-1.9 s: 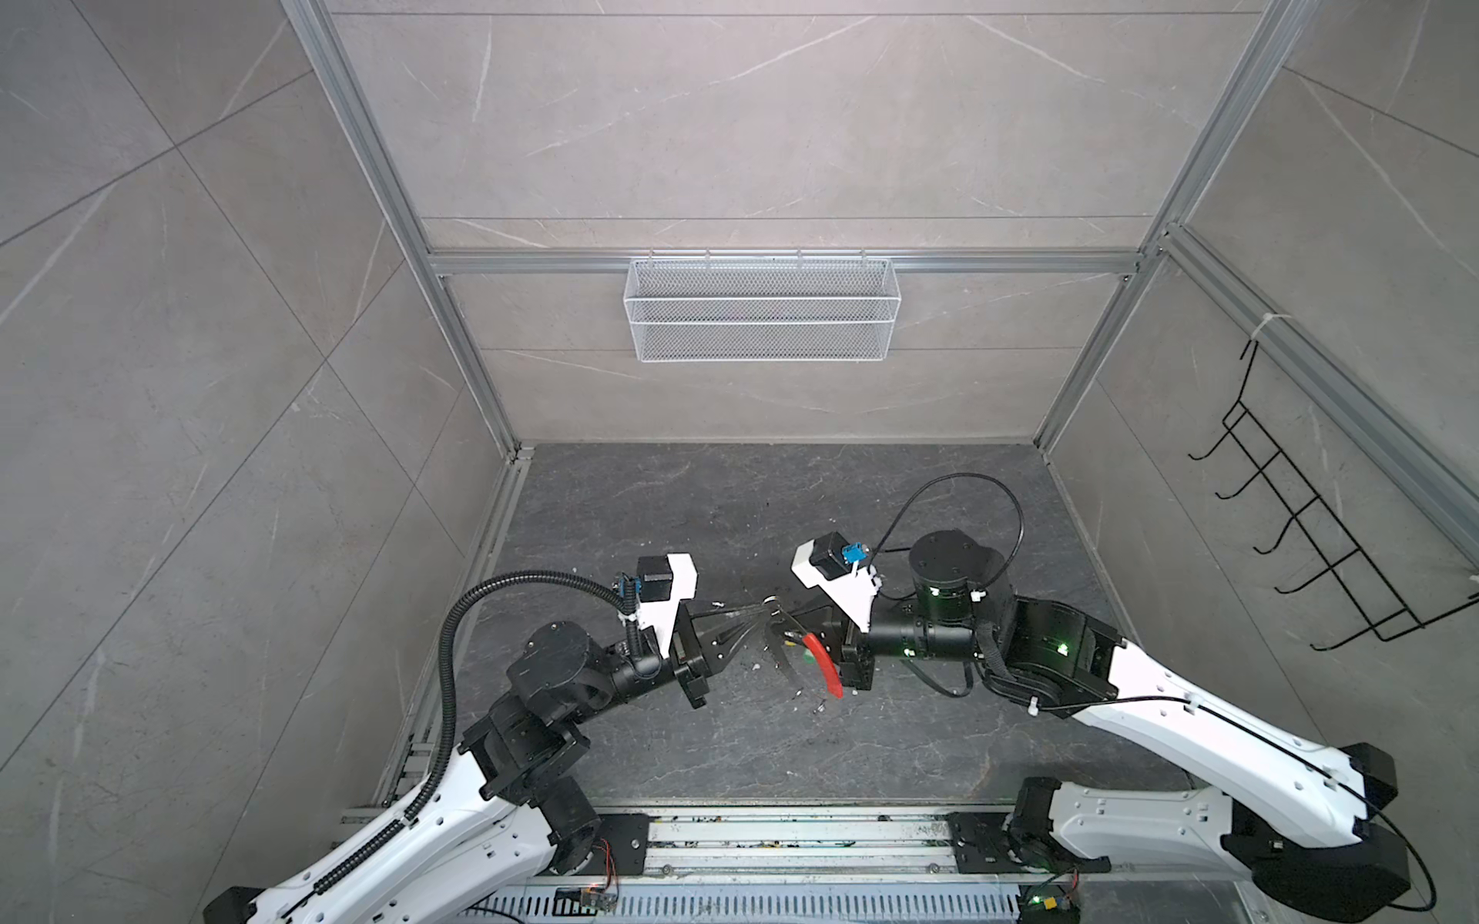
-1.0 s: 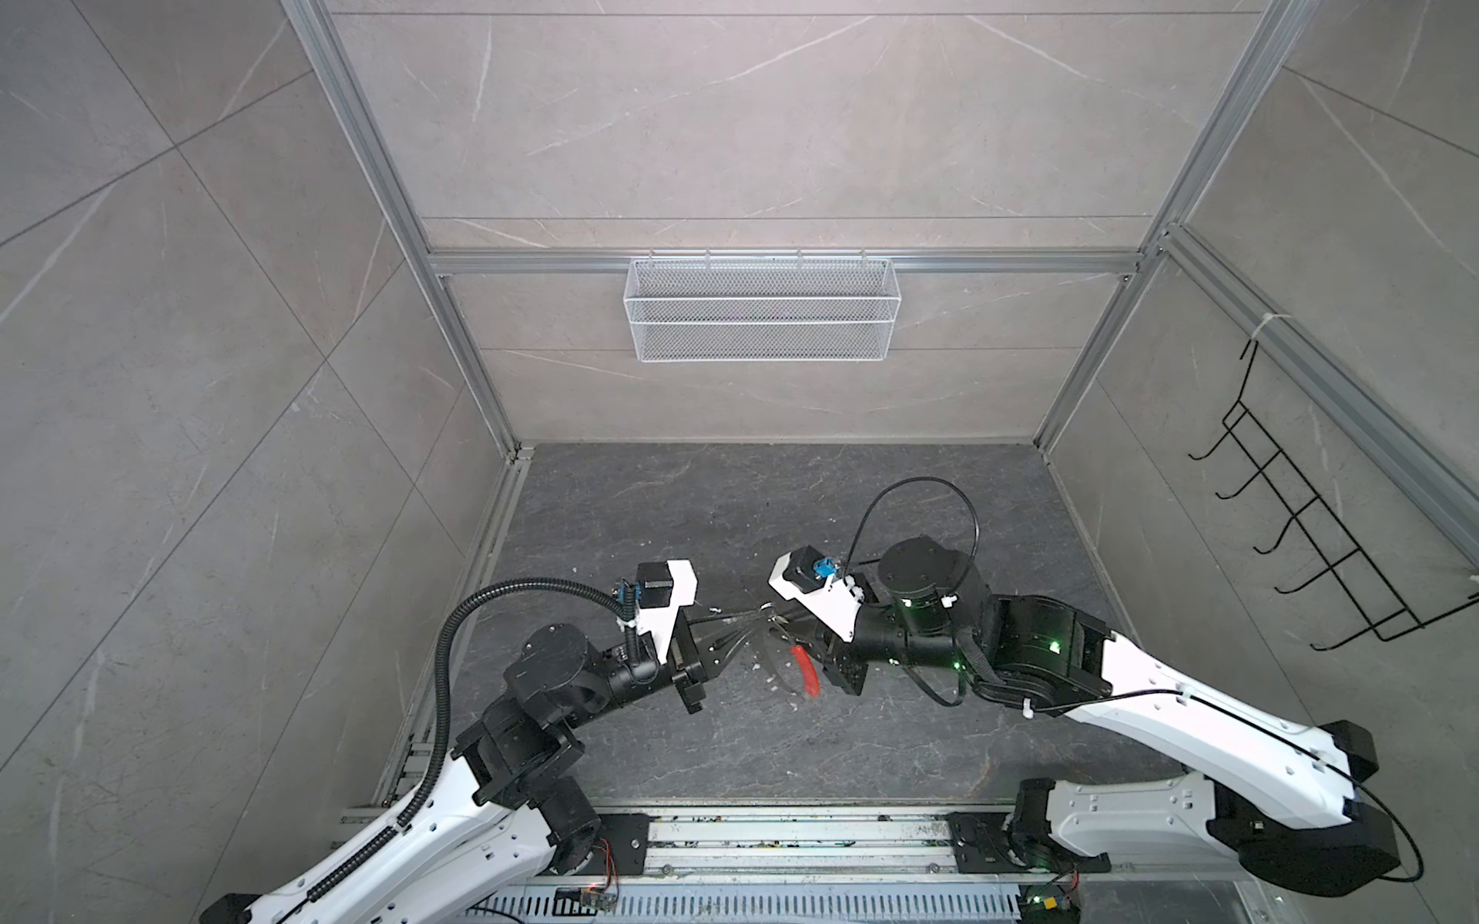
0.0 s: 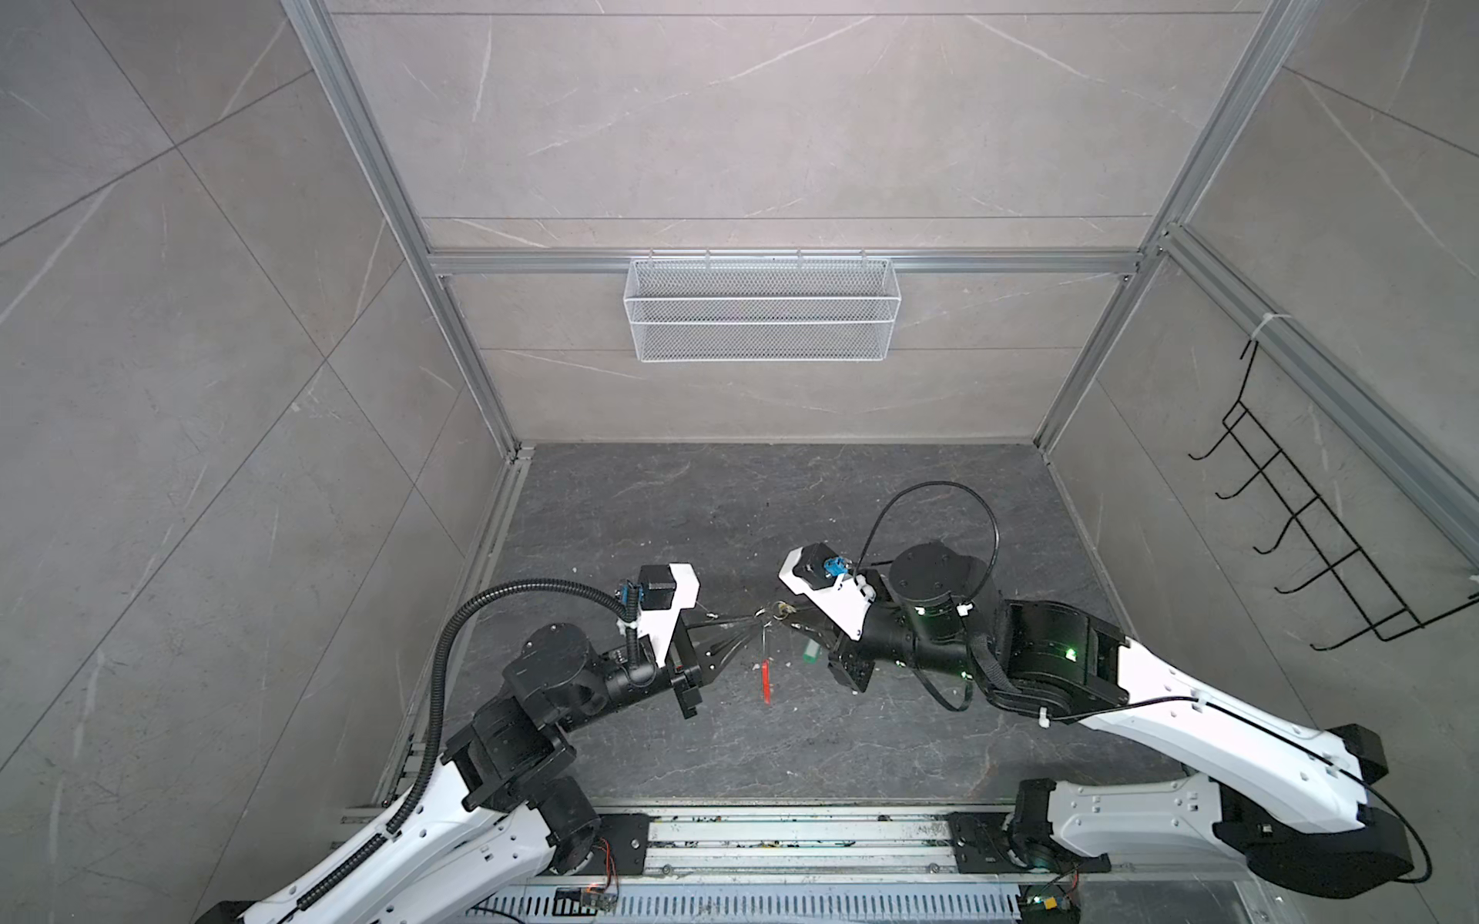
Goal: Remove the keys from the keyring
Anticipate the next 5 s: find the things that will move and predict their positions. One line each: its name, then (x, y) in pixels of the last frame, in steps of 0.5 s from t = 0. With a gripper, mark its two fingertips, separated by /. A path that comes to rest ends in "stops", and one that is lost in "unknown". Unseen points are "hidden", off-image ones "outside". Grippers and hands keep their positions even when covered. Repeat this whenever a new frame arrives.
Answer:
large metal keyring with red grip: (765, 663) (797, 679) (814, 697) (809, 708) (800, 702) (779, 685) (752, 691) (755, 692) (757, 693) (767, 680) (770, 662)
key with yellow tag: hidden hidden hidden hidden (790, 676) (782, 663) (755, 660) (751, 660) (747, 659) (748, 647) (767, 627)
robot's left gripper: (760, 624)/(761, 624) (779, 627)/(780, 628) (801, 657)/(801, 658) (806, 675)/(806, 676) (799, 659)/(800, 660) (780, 642)/(780, 643) (758, 642)/(759, 643) (758, 644)/(758, 645) (758, 644)/(758, 645) (758, 640)/(759, 641) (707, 593)/(729, 610)
robot's right gripper: (785, 615)/(785, 614) (796, 606)/(796, 605) (807, 636)/(807, 634) (795, 662)/(798, 630) (758, 658)/(764, 615) (777, 623)/(791, 580) (779, 652)/(784, 624) (768, 652)/(769, 637) (761, 650)/(762, 636) (761, 640)/(761, 640) (801, 612)/(801, 612)

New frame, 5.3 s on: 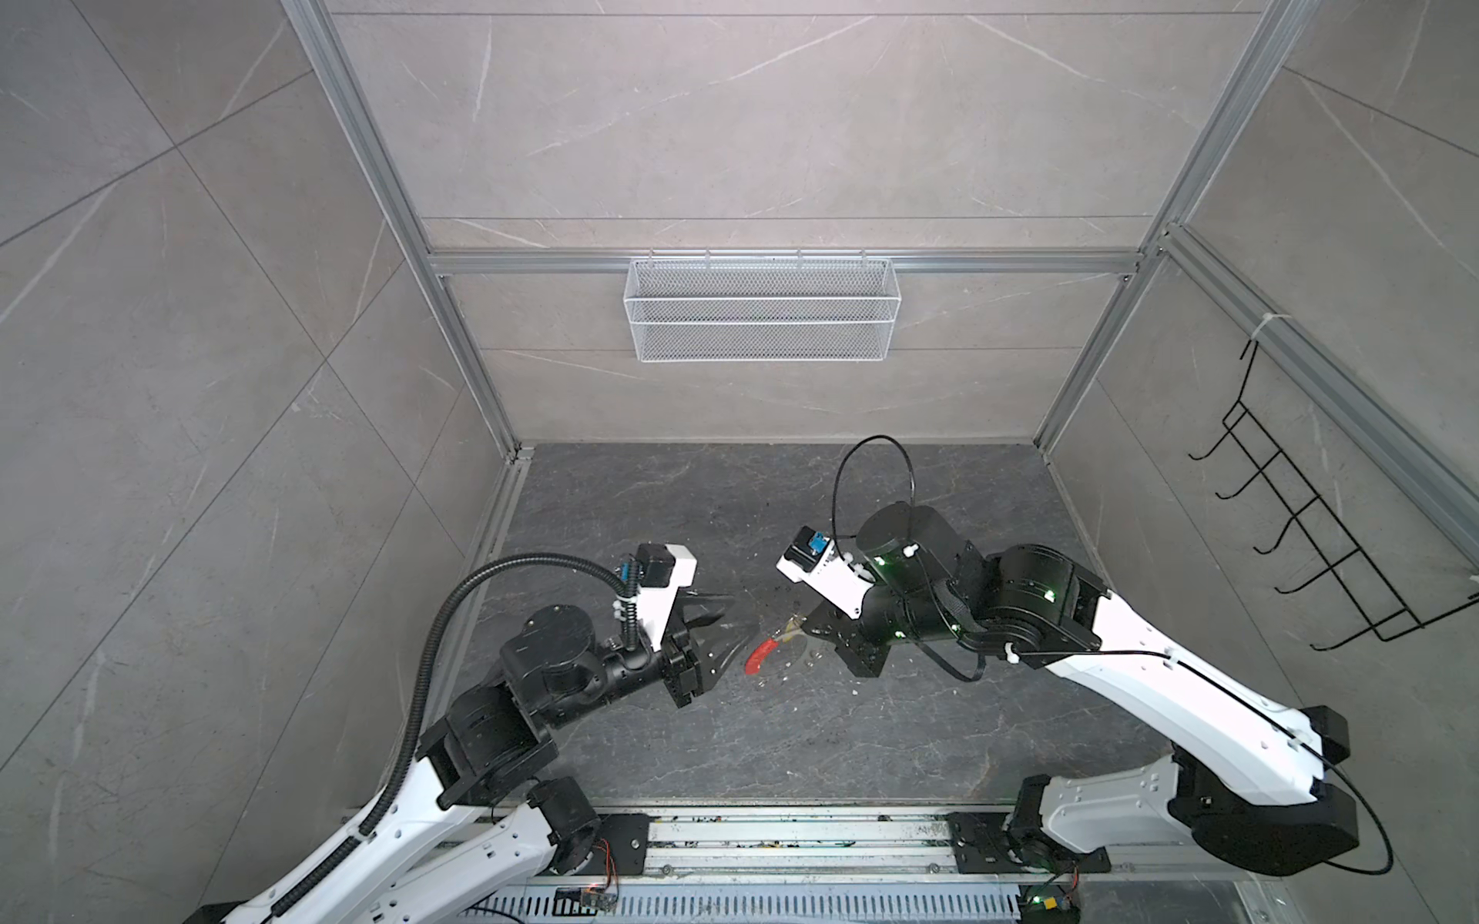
large metal keyring with red grip: (772, 649) (774, 674) (775, 699) (779, 706) (786, 686) (785, 661) (784, 656) (793, 671) (780, 745) (764, 709) (758, 681)
key with yellow tag: (790, 628) (790, 651) (790, 675) (785, 680) (773, 659) (765, 639) (760, 635) (753, 643) hidden hidden (679, 668)
robot's left gripper: (740, 603)/(760, 627) (772, 643)/(782, 674) (787, 658)/(791, 674) (788, 665)/(789, 666) (768, 642)/(769, 643) (763, 621)/(763, 622) (753, 627)/(753, 628) (744, 614)/(745, 614) (709, 652)/(709, 652) (682, 654)/(683, 654) (652, 615)/(704, 601)
robot's right gripper: (806, 627)/(806, 627) (807, 675)/(807, 674) (801, 680)/(801, 680) (801, 672)/(801, 671) (787, 641)/(787, 640) (773, 611)/(773, 611) (769, 587)/(769, 587) (805, 616)/(805, 616) (793, 708)/(793, 708) (761, 656)/(761, 656) (763, 607)/(810, 583)

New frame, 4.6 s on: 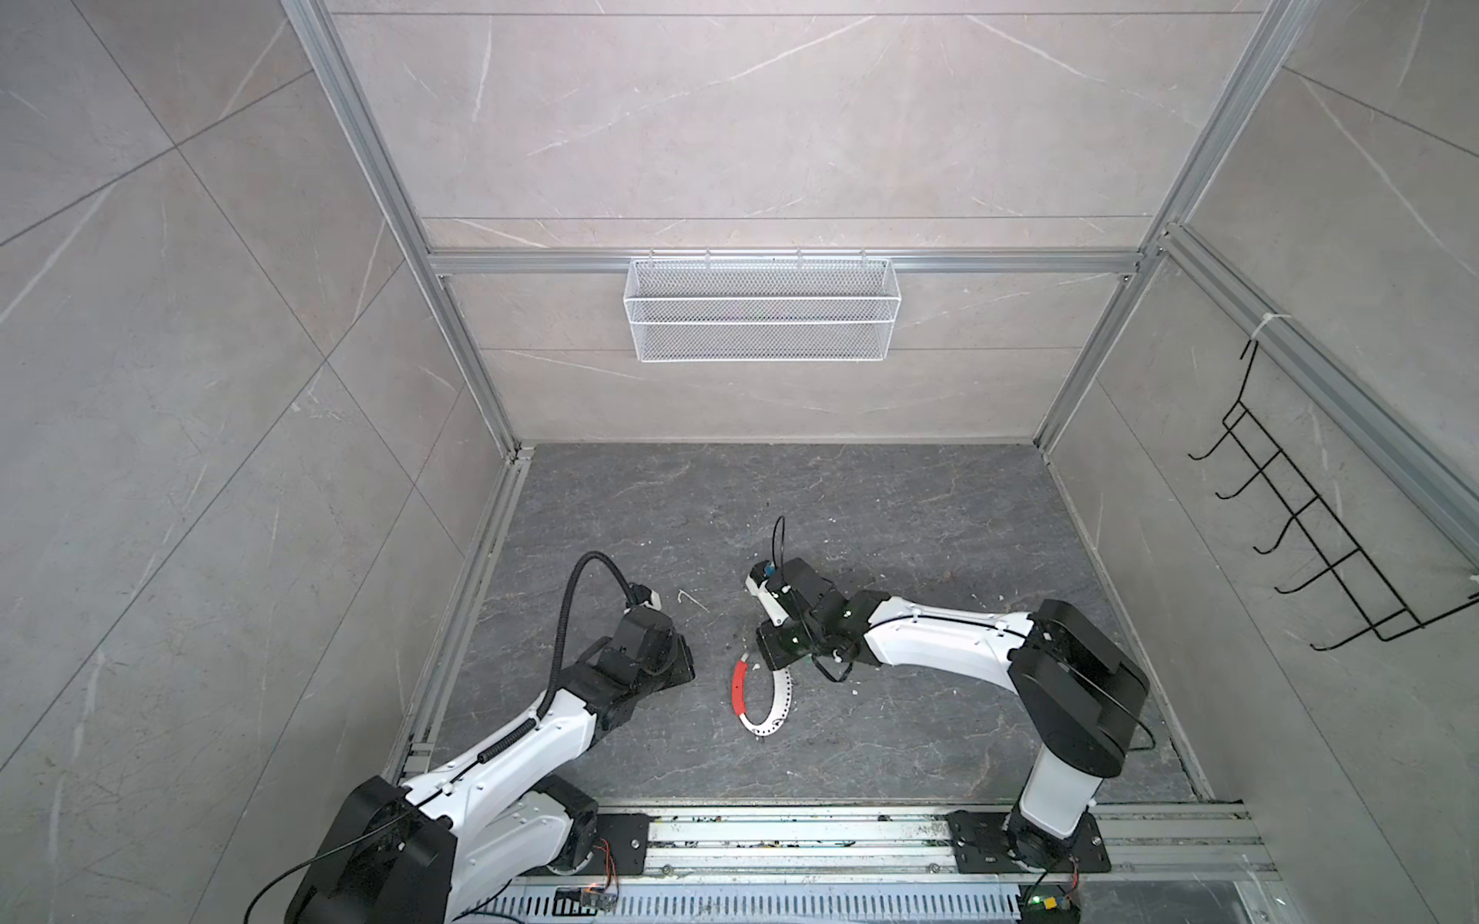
robot's left gripper: (677, 654)/(687, 651) (646, 586)/(699, 576) (638, 569)/(691, 565) (634, 538)/(694, 535) (561, 562)/(619, 559) (567, 576)/(622, 575) (545, 585)/(602, 575) stops
robot's right gripper: (758, 644)/(762, 642) (788, 584)/(839, 559) (875, 592)/(933, 573) (884, 586)/(945, 573) (879, 571)/(941, 558) (885, 565)/(947, 545) (904, 560)/(969, 542) (901, 537)/(968, 522) (935, 567)/(990, 566) (925, 573)/(977, 570) (925, 573)/(977, 570)

